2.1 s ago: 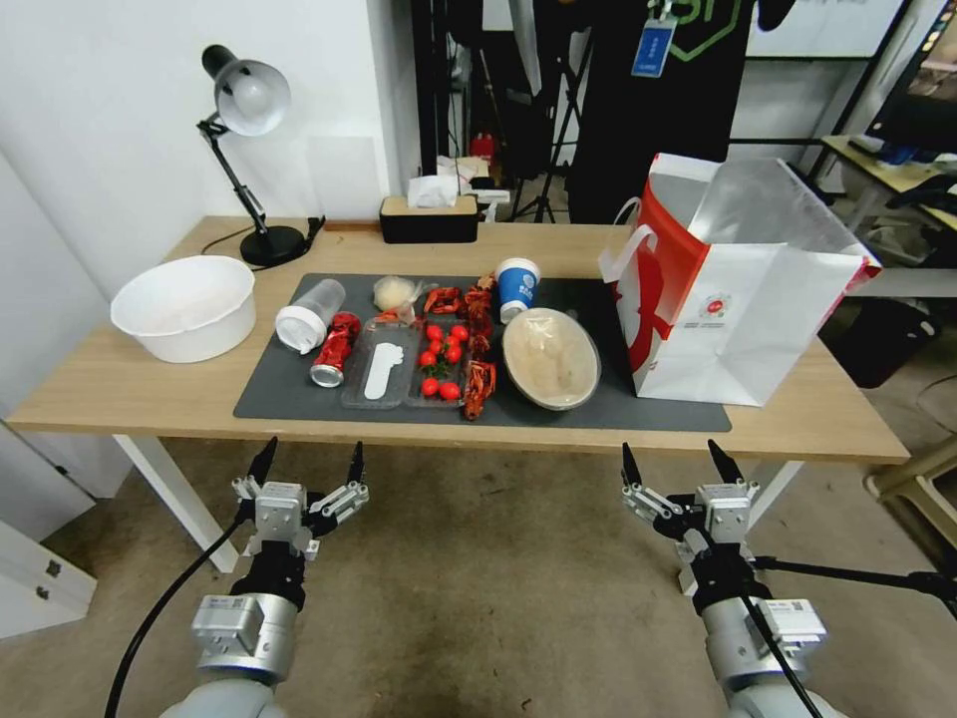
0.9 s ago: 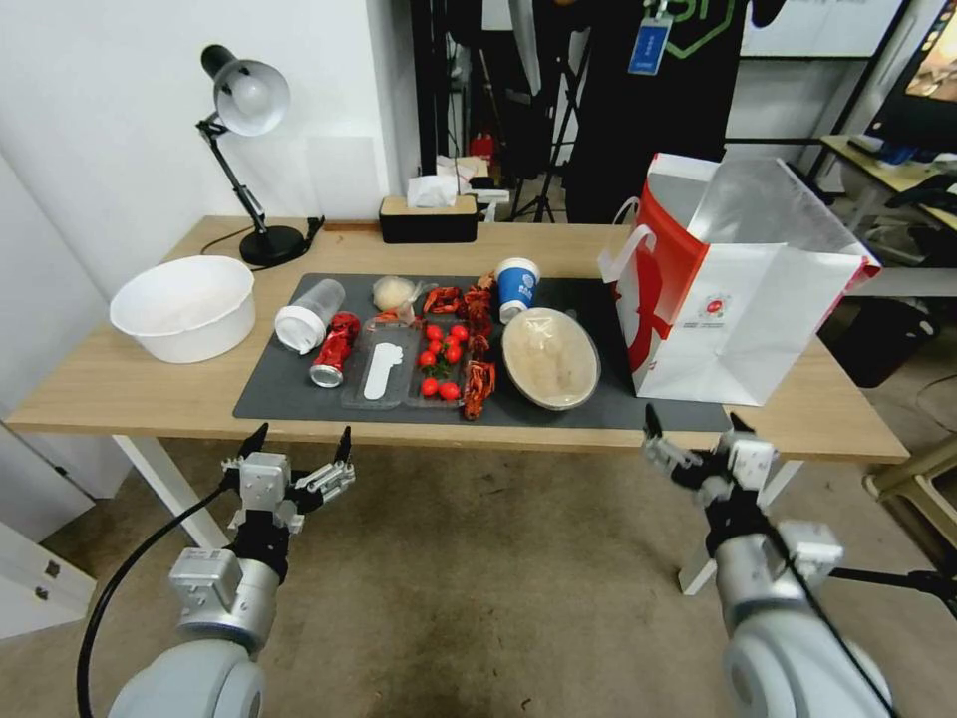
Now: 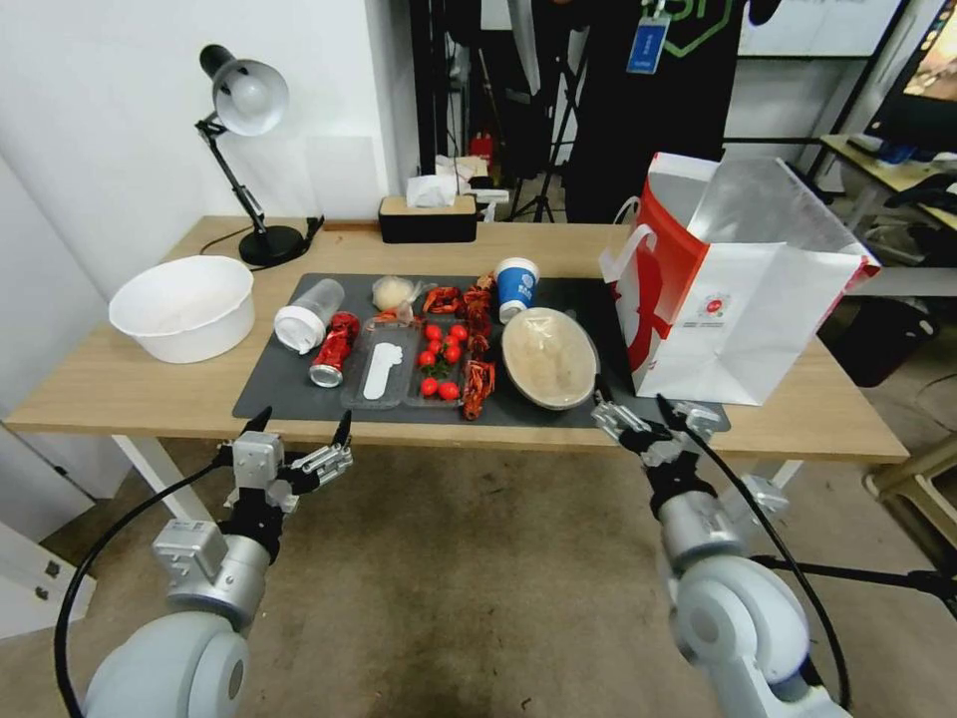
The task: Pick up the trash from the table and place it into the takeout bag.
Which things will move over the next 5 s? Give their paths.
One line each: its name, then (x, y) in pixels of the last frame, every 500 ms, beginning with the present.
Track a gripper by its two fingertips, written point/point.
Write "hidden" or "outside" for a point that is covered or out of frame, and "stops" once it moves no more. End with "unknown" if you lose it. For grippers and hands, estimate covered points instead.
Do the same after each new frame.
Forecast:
beige oval bowl: (550, 359) (550, 359) (548, 349) (546, 339) (567, 297) (679, 129) (806, 111) (800, 166) hidden hidden hidden
robot's right gripper: (662, 395)/(602, 377) (600, 398)/(555, 370) (583, 393)/(553, 372) (571, 390)/(565, 385) (585, 349)/(584, 348) (739, 176)/(738, 176) (914, 121)/(913, 121) (856, 184)/(844, 181) (887, 127)/(835, 106) (787, 176)/(721, 168) (725, 298)/(650, 315)

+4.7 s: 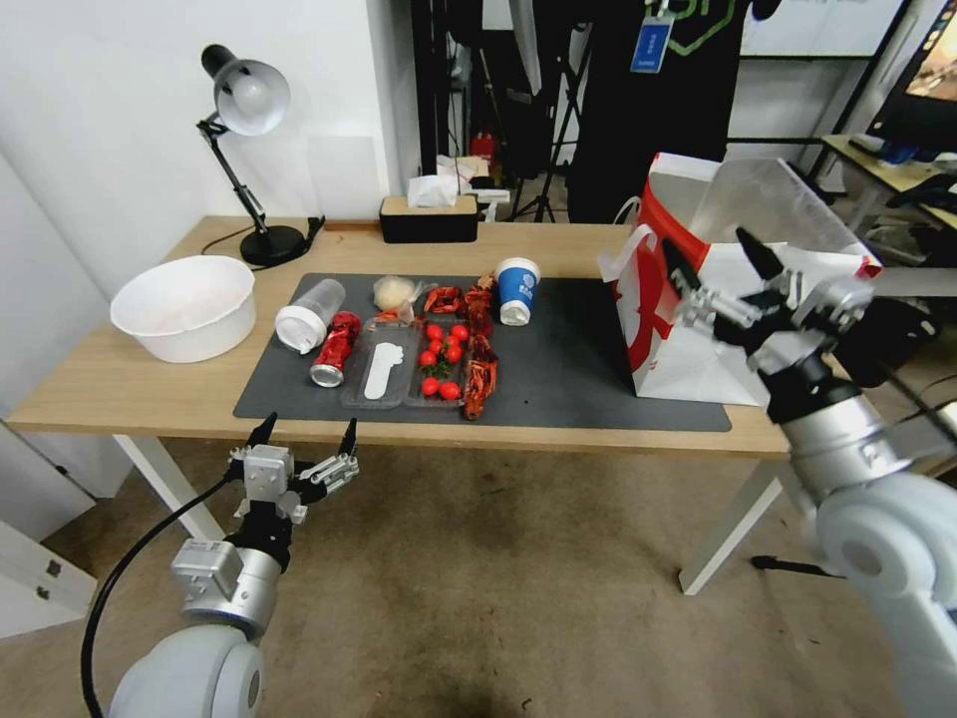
blue paper cup: (516, 290) (516, 290) (516, 290) (516, 290) (516, 290) (516, 290) (516, 290) (516, 289) (521, 288) (521, 255) (618, 167)
robot's right gripper: (755, 210)/(687, 215) (715, 348)/(642, 361) (678, 436)/(610, 440) (655, 452)/(590, 456) (636, 399)/(573, 398) (596, 358)/(539, 354) (547, 295)/(495, 288) (535, 296)/(487, 289) (528, 304)/(505, 300) (524, 297)/(522, 296) (518, 261)/(516, 260)

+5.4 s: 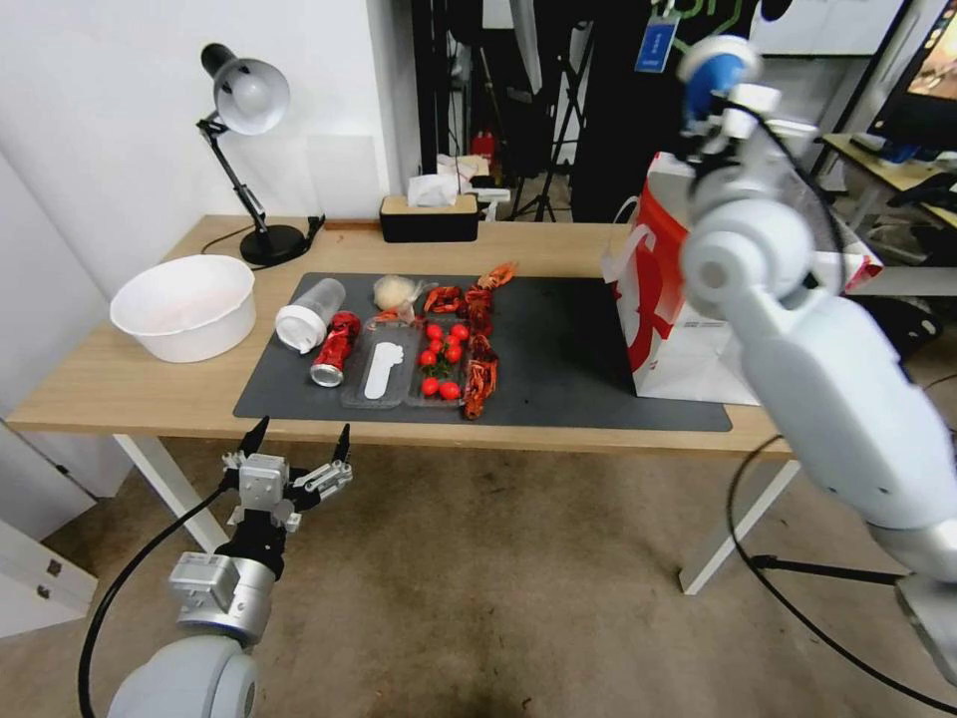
robot's left gripper: (268, 420)/(345, 427) (278, 423)/(355, 431) (279, 423)/(356, 432) (279, 422)/(356, 431) (279, 422)/(356, 431) (274, 422)/(352, 431) (277, 424)/(353, 433) (279, 425)/(354, 435) (288, 403)/(358, 414) (288, 361)/(351, 369) (300, 364)/(359, 371)
robot's right gripper: (654, 100)/(652, 100) (755, 180)/(742, 177) (786, 177)/(727, 162) (777, 87)/(703, 63) (730, 140)/(655, 154) (711, 245)/(629, 269) (708, 386)/(629, 397) (690, 451)/(616, 457) (694, 450)/(619, 455) (697, 444)/(622, 448) (702, 445)/(626, 447)

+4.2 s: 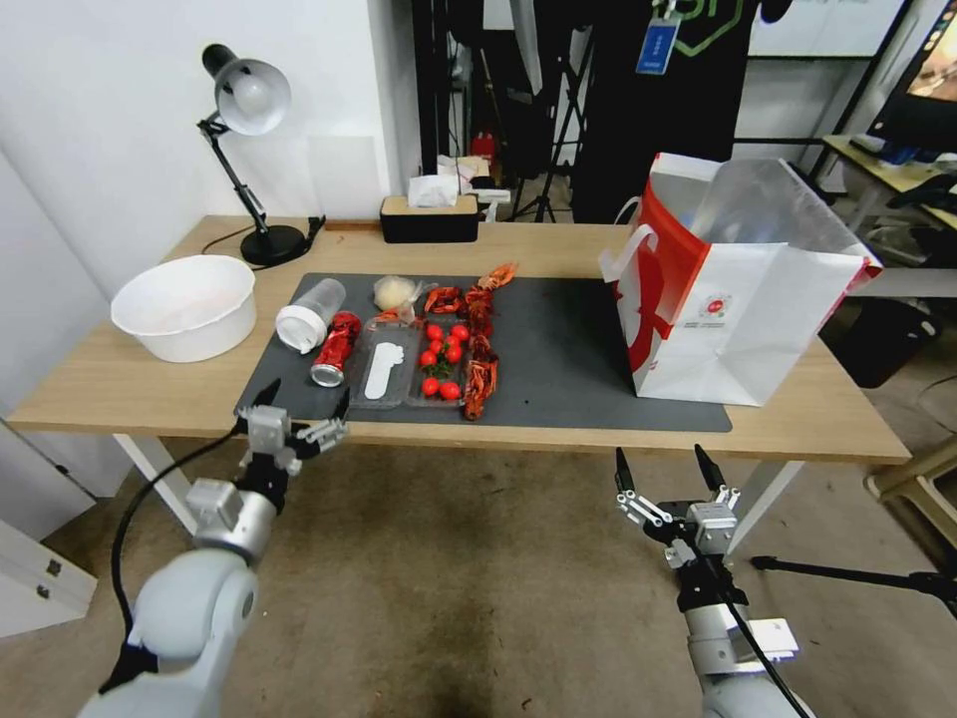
crushed red can: (335, 350) (335, 350) (335, 350) (360, 323) (402, 277) (444, 232) (534, 192) (656, 156) (738, 155) (772, 168) hidden
robot's left gripper: (281, 384)/(349, 393) (295, 359)/(356, 366) (301, 364)/(357, 371) (313, 363)/(344, 366) (309, 331)/(343, 338) (389, 254)/(421, 268) (504, 200)/(535, 217) (620, 156)/(654, 173) (714, 168)/(751, 187) (716, 175)/(770, 202) (622, 134)/(690, 156)
robot's right gripper: (694, 447)/(619, 451) (700, 445)/(623, 447) (702, 445)/(626, 447) (703, 447)/(627, 449) (703, 447)/(627, 448) (703, 447)/(627, 448) (709, 446)/(632, 447) (710, 440)/(633, 441) (717, 438)/(639, 438) stops

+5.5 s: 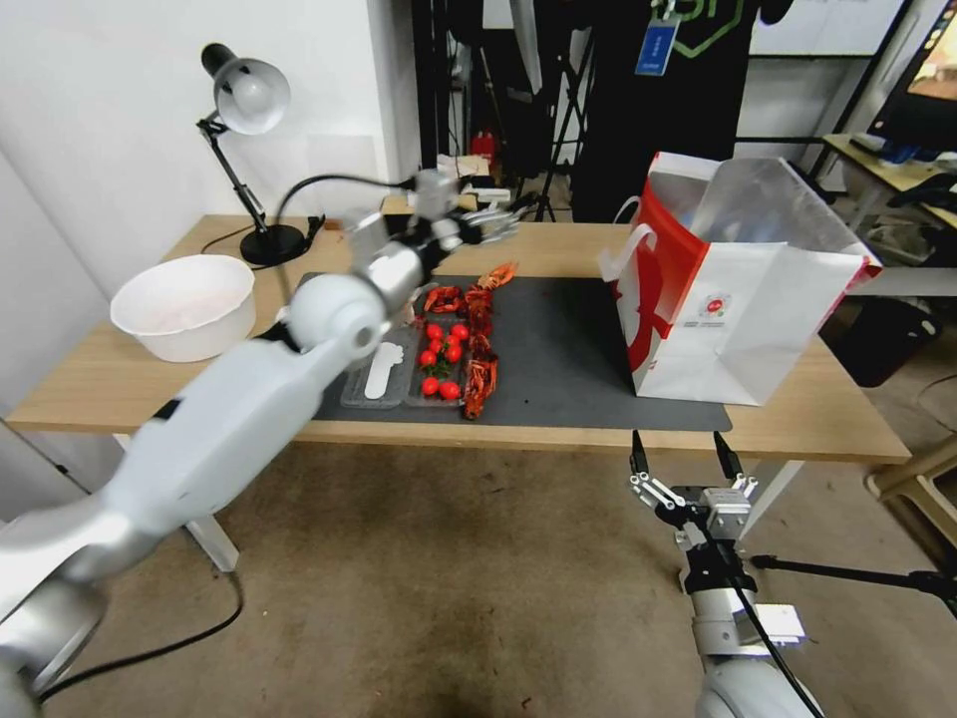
robot's left gripper: (487, 172)/(546, 189) (386, 220)/(444, 237) (259, 305)/(328, 312) (208, 368)/(282, 370) (218, 410)/(291, 411) (225, 395)/(297, 398) (267, 349)/(330, 355) (265, 334)/(323, 340) (270, 321)/(327, 327) (278, 314)/(334, 321) (289, 314)/(328, 319)

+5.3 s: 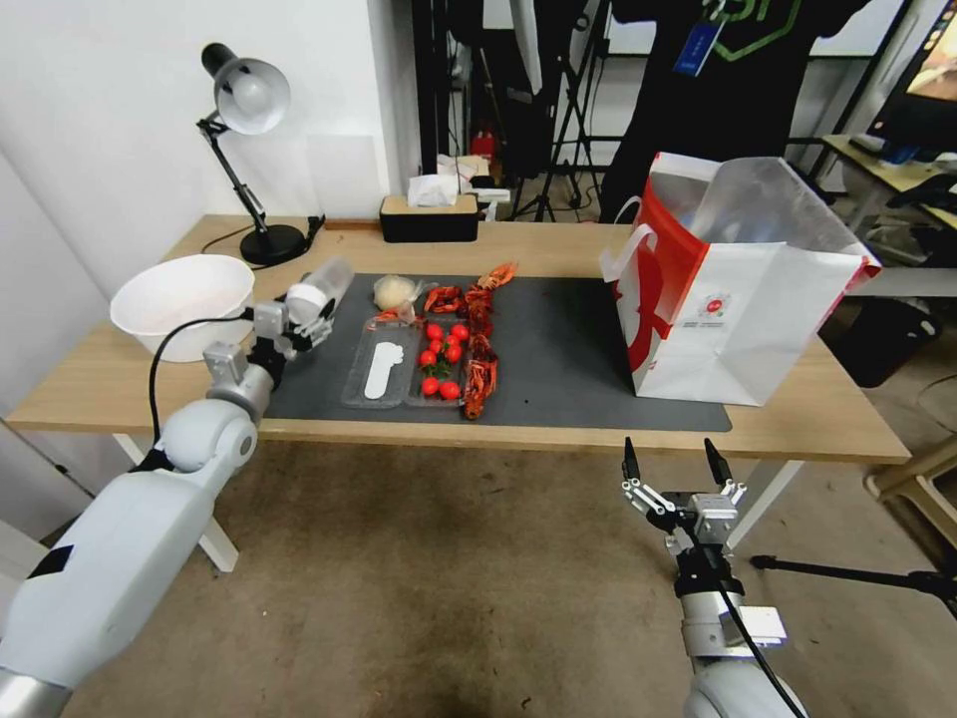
clear plastic cup with white lid: (317, 295) (442, 237) (566, 179) (684, 150) (752, 145) hidden hidden hidden hidden hidden hidden
robot's left gripper: (293, 292)/(333, 298) (379, 212)/(420, 226) (514, 164)/(554, 183) (610, 145)/(654, 166) (684, 134)/(733, 156) (716, 165)/(780, 194) (657, 134)/(725, 157) (499, 145)/(556, 162) (353, 178)/(413, 193) (312, 202)/(374, 217) (234, 291)/(302, 300)
robot's right gripper: (704, 441)/(628, 440) (706, 440)/(628, 439) (712, 439)/(634, 437) (712, 440)/(634, 437) (715, 443)/(637, 440) (722, 442)/(643, 438) (724, 441)/(644, 436) (718, 442)/(638, 439) (710, 442)/(632, 441) stops

